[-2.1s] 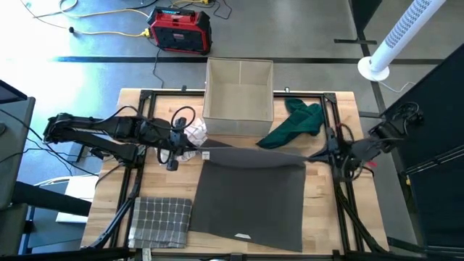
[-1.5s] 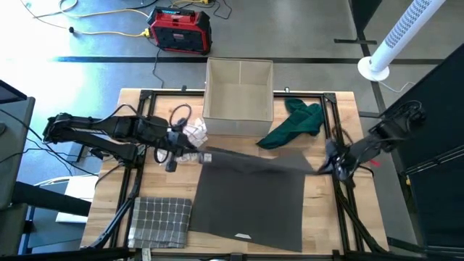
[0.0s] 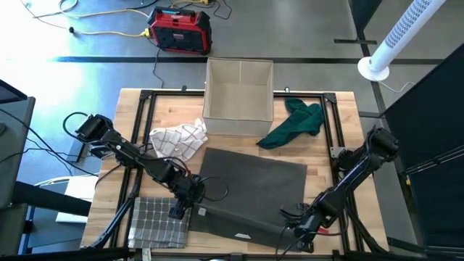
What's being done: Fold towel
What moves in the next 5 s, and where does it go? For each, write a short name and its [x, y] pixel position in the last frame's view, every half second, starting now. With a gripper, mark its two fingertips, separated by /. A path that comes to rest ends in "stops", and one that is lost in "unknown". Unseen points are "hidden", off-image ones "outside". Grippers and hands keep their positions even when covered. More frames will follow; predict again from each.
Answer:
robot's left gripper: [193, 206]/[192, 207] [190, 210]/[188, 214] [202, 198]/[201, 201] [207, 200]/[207, 201] [213, 203]/[213, 203] [225, 171]/[225, 171] [231, 151]/[231, 151] [221, 140]/[221, 140] [220, 142]/[220, 147] [220, 152]/[219, 159] [217, 156]/[216, 164]
robot's right gripper: [297, 237]/[297, 237] [298, 247]/[299, 242] [291, 237]/[292, 233] [291, 210]/[291, 210] [297, 205]/[297, 205] [300, 190]/[300, 190] [295, 173]/[295, 173] [301, 149]/[301, 149] [301, 158]/[302, 153] [303, 164]/[305, 156] [299, 162]/[301, 153]

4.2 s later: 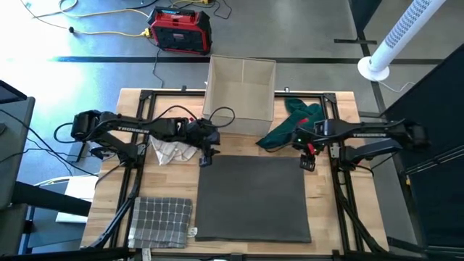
dark grey towel: [252, 199] [252, 199] [252, 199] [253, 197] [254, 196] [254, 193] [252, 188] [252, 191] [252, 200] [253, 204] [253, 206]
robot's left gripper: [220, 145]/[220, 152] [218, 155]/[217, 163] [217, 156]/[216, 163] [217, 157]/[216, 164] [205, 151]/[206, 158] [205, 150]/[206, 156] [205, 144]/[205, 144] [204, 159]/[204, 159] [205, 182]/[205, 183] [203, 205]/[203, 205] [199, 207]/[199, 210]
robot's right gripper: [302, 160]/[304, 153] [305, 165]/[307, 157] [299, 162]/[300, 153] [301, 159]/[301, 158] [299, 155]/[299, 155] [299, 155]/[299, 155] [299, 152]/[299, 152] [310, 159]/[310, 159] [305, 197]/[305, 197] [307, 220]/[307, 220] [308, 226]/[308, 224]

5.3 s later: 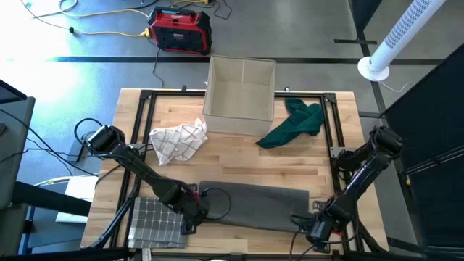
dark grey towel: [253, 206] [254, 207] [256, 202] [259, 192] [260, 187] [260, 187] [260, 187] [262, 187] [264, 186] [261, 187] [247, 188]
robot's left gripper: [197, 211]/[196, 217] [210, 202]/[210, 205] [215, 205]/[215, 205] [221, 190]/[221, 190] [215, 177]/[215, 177] [195, 190]/[195, 190] [178, 196]/[178, 196] [187, 190]/[187, 190] [208, 187]/[208, 191] [215, 184]/[215, 190] [218, 185]/[218, 190]
robot's right gripper: [316, 236]/[316, 231] [301, 221]/[302, 216] [292, 203]/[292, 203] [296, 181]/[296, 181] [304, 181]/[304, 181] [313, 181]/[315, 181] [307, 188]/[315, 188] [308, 187]/[311, 187] [312, 184]/[312, 184] [298, 183]/[298, 183] [253, 187]/[254, 187]

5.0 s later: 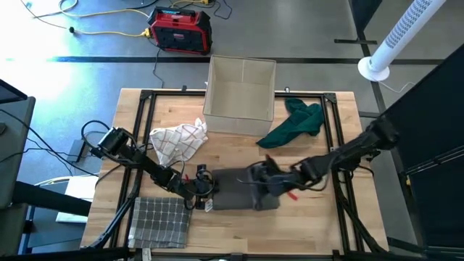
dark grey towel: [247, 188] [245, 188] [242, 188] [239, 187] [237, 186] [237, 186] [237, 186] [237, 186] [237, 187] stops
robot's left gripper: [218, 185]/[218, 190] [218, 184]/[218, 189] [218, 184]/[218, 189] [216, 180]/[216, 184] [208, 169]/[208, 174] [221, 172]/[221, 176] [220, 172]/[220, 176] [220, 185]/[220, 189] [213, 199]/[213, 202] [213, 203]/[213, 206] [218, 185]/[218, 188]
robot's right gripper: [253, 187]/[254, 187] [227, 184]/[228, 184] [224, 185]/[225, 185] [223, 185]/[228, 182] [238, 194]/[241, 189] [244, 198]/[245, 197] [245, 200]/[245, 200] [242, 184]/[242, 184] [241, 169]/[241, 169] [242, 175]/[242, 175] [254, 199]/[254, 199]

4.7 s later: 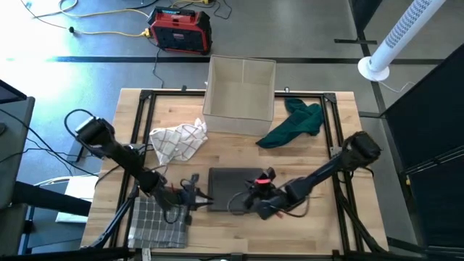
dark grey towel: [236, 190] [236, 190] [236, 190] [236, 190] [236, 190] [236, 190] [236, 190] [234, 190] [235, 192] [239, 202] [204, 222]
robot's left gripper: [214, 202]/[214, 204] [221, 181]/[221, 184] [222, 180]/[222, 182] [215, 176]/[215, 177] [201, 179]/[201, 179] [210, 187]/[215, 190] [211, 184]/[220, 187] [206, 185]/[215, 188] [210, 185]/[211, 186] [223, 201]/[224, 202] [192, 224]/[193, 224]
robot's right gripper: [242, 179]/[242, 179] [262, 202]/[262, 202] [266, 202]/[266, 202] [273, 193]/[273, 193] [280, 202]/[280, 202] [293, 211]/[293, 211] [299, 215]/[299, 215] stops

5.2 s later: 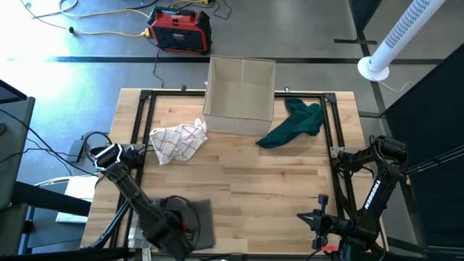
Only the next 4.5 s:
dark grey towel: [186, 225] [177, 220] [168, 218] [161, 220] [156, 221] [157, 222] [163, 226] [170, 226] [168, 223] [168, 223]
grey plaid towel: [160, 223] [160, 223] [160, 223] [160, 223] [160, 223] [161, 223] [166, 225] [172, 224] [171, 220] [171, 220]
robot's left gripper: [171, 224]/[173, 224] [165, 219]/[167, 220] [144, 212]/[146, 212] [135, 218]/[137, 219] [132, 217]/[141, 221] [154, 215]/[163, 217] [190, 236]/[191, 237] [183, 221]/[183, 221] [200, 213]/[200, 213] [187, 224]/[188, 225]
robot's right gripper: [297, 215]/[297, 215] [296, 213]/[296, 213] [296, 212]/[296, 212] [295, 209]/[295, 209] stops

